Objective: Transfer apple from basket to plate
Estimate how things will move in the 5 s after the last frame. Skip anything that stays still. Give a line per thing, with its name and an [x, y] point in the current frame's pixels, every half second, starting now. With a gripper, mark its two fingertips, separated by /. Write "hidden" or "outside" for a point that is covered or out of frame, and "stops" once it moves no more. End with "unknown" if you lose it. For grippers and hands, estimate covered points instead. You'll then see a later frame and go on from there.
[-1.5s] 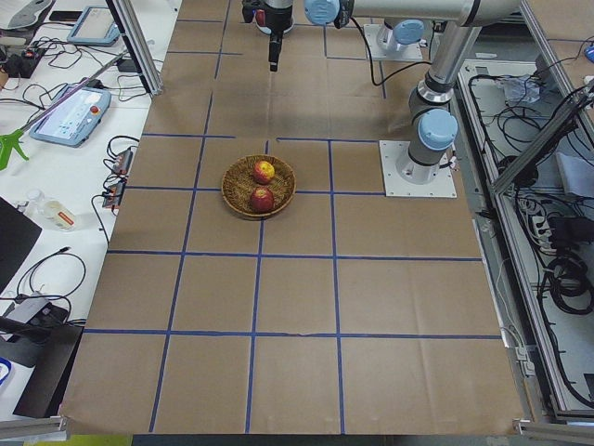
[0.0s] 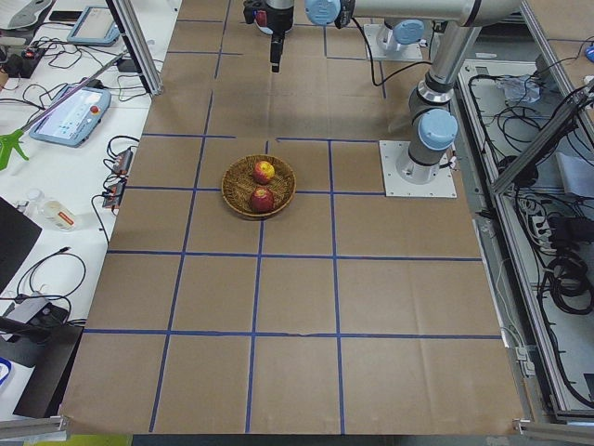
red-yellow apple: [264, 172] [264, 172] [264, 172] [264, 172] [264, 172] [264, 172] [264, 172] [263, 165] [262, 141] [265, 103] [269, 83]
robot's left gripper: [276, 72]/[279, 56] [274, 71]/[277, 54] [265, 91]/[268, 74] [258, 133]/[265, 115] [254, 170]/[263, 151] [255, 178]/[265, 159] [257, 182]/[266, 163] [257, 182]/[265, 167] [255, 160]/[259, 150] [259, 108]/[261, 99] [266, 90]/[267, 82]

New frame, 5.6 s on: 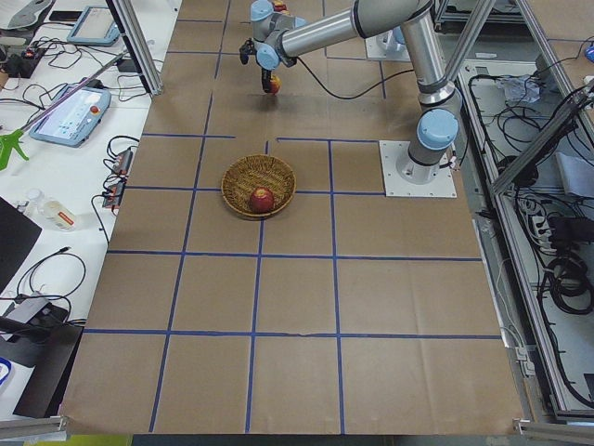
robot's left gripper: [269, 92]/[270, 85] [269, 93]/[270, 85] [269, 93]/[270, 80] [259, 74]/[261, 58] [260, 63]/[266, 46] [280, 59]/[285, 40] [282, 60]/[286, 41] [285, 67]/[288, 48] [288, 72]/[291, 54] stops
robot's right gripper: outside outside outside outside outside outside outside [291, 4]/outside [275, 41]/[277, 28] [268, 69]/[271, 56] [269, 86]/[271, 72]

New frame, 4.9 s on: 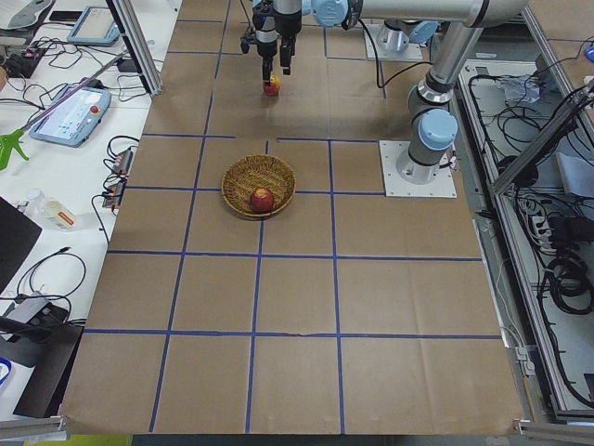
red-yellow apple: [271, 85] [271, 85] hidden hidden hidden hidden hidden hidden [264, 13] stops
robot's left gripper: [287, 74]/[291, 56] [284, 75]/[290, 58] [281, 78]/[288, 62] [282, 76]/[288, 59] [285, 72]/[291, 55] [290, 69]/[297, 52] [294, 70]/[301, 54] stops
robot's right gripper: [268, 82]/[271, 68] [270, 91]/[272, 77] [269, 88]/[270, 80] [264, 51]/[266, 43] [270, 8]/[270, 1] outside [281, 3]/outside [279, 4]/outside [278, 6]/outside outside outside

